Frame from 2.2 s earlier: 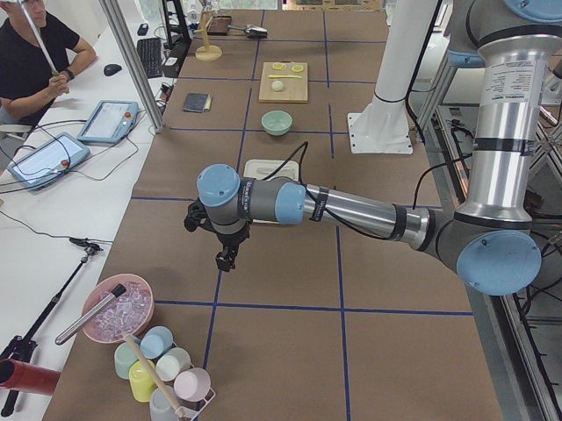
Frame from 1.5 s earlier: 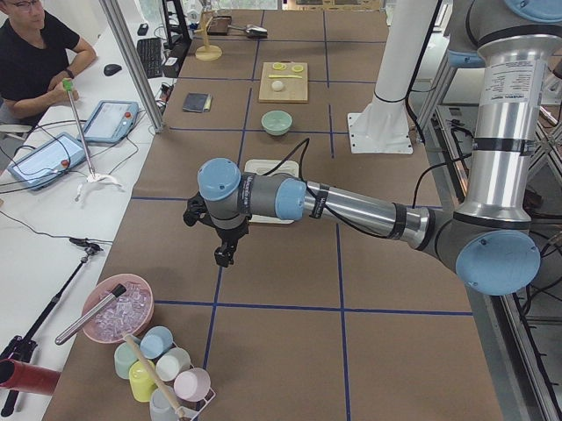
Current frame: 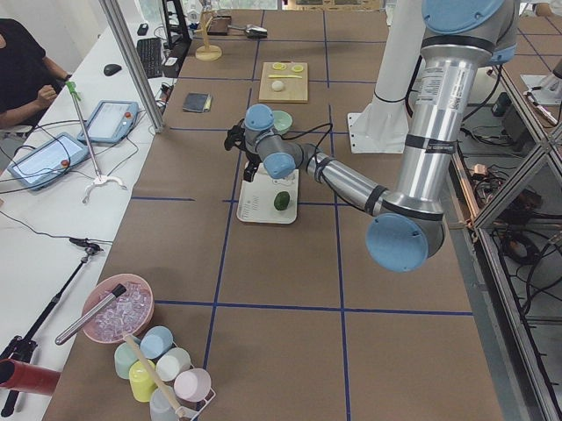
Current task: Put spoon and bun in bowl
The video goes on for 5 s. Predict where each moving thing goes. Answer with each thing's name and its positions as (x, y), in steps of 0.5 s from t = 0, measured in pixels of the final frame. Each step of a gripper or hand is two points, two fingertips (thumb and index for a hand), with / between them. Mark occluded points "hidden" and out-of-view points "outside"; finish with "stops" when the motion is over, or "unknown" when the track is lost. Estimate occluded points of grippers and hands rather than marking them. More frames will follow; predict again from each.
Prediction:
white spoon: hidden (275, 173) (275, 173) (275, 172) (274, 160) (274, 149) (273, 122) (272, 113) hidden hidden hidden
left gripper: (247, 180)/(250, 182) (255, 171)/(258, 173) (258, 173)/(261, 175) (260, 174)/(263, 176) (260, 160)/(263, 163) (261, 147)/(263, 150) (263, 121)/(265, 124) (263, 112)/(264, 114) (257, 117)/(259, 119) (249, 129)/(252, 130) (246, 135)/(250, 137)
right gripper: outside outside outside outside outside outside (286, 12)/(288, 12) (287, 24)/(289, 24) (287, 43)/(289, 44) (286, 66)/(288, 67) (284, 75)/(287, 76)
human hand on the left: (51, 87)/(56, 93) (36, 116)/(40, 122) (34, 121)/(34, 128) (31, 125)/(28, 133) (33, 122)/(33, 129) (35, 119)/(37, 126) outside outside outside outside outside

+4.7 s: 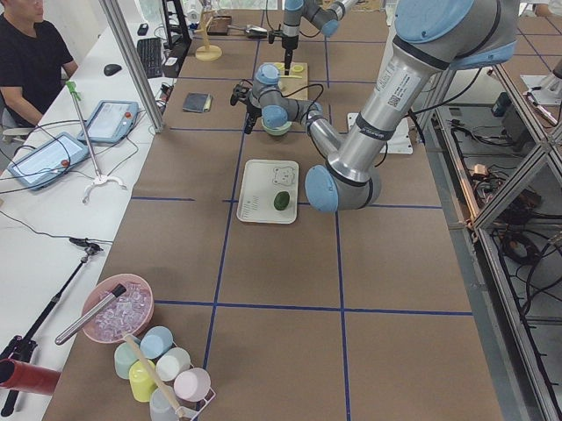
left gripper: (246, 132)/(249, 134) (246, 136)/(250, 138) (247, 140)/(251, 141) (247, 143)/(251, 145) (244, 145)/(247, 147) (244, 155)/(247, 157) (243, 166)/(247, 168) (233, 195)/(237, 198) (221, 227)/(227, 230) (210, 260)/(216, 263) (221, 270)/(228, 273)
right gripper: (285, 74)/(288, 75) (283, 75)/(286, 77) (281, 77)/(284, 79) (279, 79)/(282, 81) (280, 83)/(283, 85) (283, 92)/(285, 93) (286, 101)/(289, 102) (282, 84)/(285, 86) (277, 64)/(280, 65) (273, 43)/(275, 45) (278, 30)/(280, 31)

